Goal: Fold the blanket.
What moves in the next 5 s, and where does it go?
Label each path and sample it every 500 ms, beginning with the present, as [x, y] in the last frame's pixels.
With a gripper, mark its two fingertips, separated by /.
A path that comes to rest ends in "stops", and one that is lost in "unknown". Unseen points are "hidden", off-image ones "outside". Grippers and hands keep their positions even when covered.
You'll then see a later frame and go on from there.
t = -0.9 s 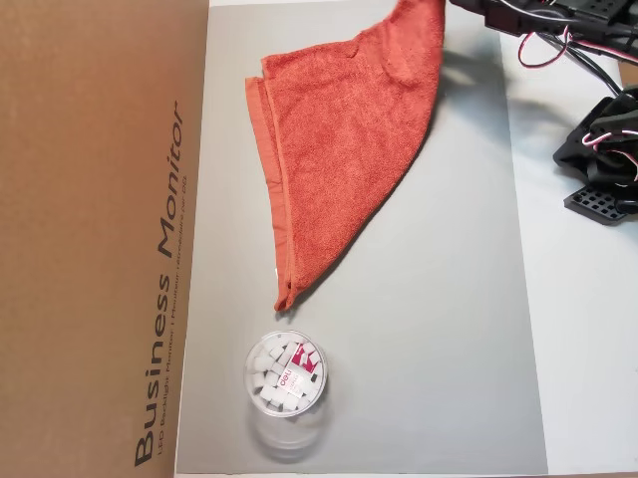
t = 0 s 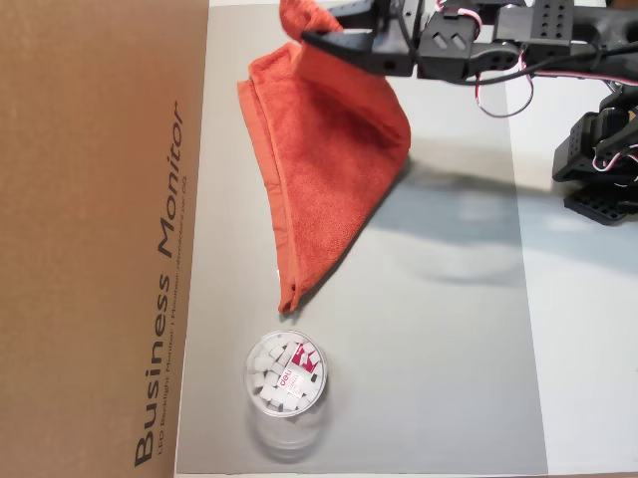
orange-red towel: [325, 149] [311, 172] [308, 189] [312, 190] [314, 195] stops
gripper: [302, 27]/[303, 26] [281, 132]/[280, 131] [316, 229]/[316, 227] [335, 258]/[335, 257] [331, 279]/[330, 278] [330, 281]/[314, 261] [338, 297]/[321, 278] [372, 295]/[355, 272] [366, 261]/[365, 259] [365, 191]/[365, 191] [397, 151]/[397, 151]

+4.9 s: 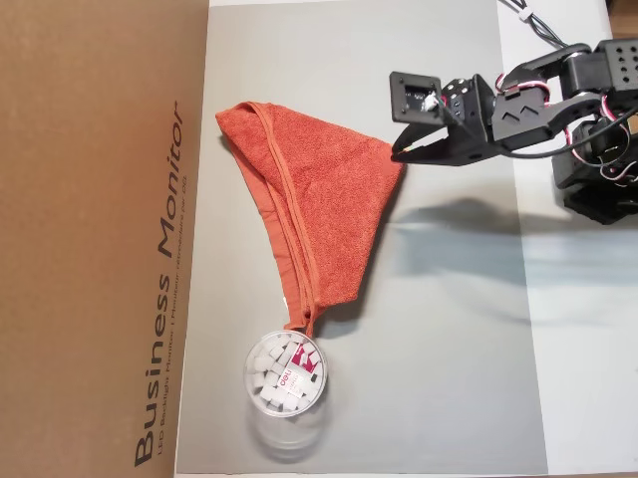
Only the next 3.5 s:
gripper: [389, 155]/[389, 155] [423, 153]/[423, 153] [444, 162]/[444, 162] [447, 170]/[447, 170] [445, 176]/[445, 176] [468, 185]/[468, 185] [477, 187]/[477, 187] [477, 187]/[477, 187]

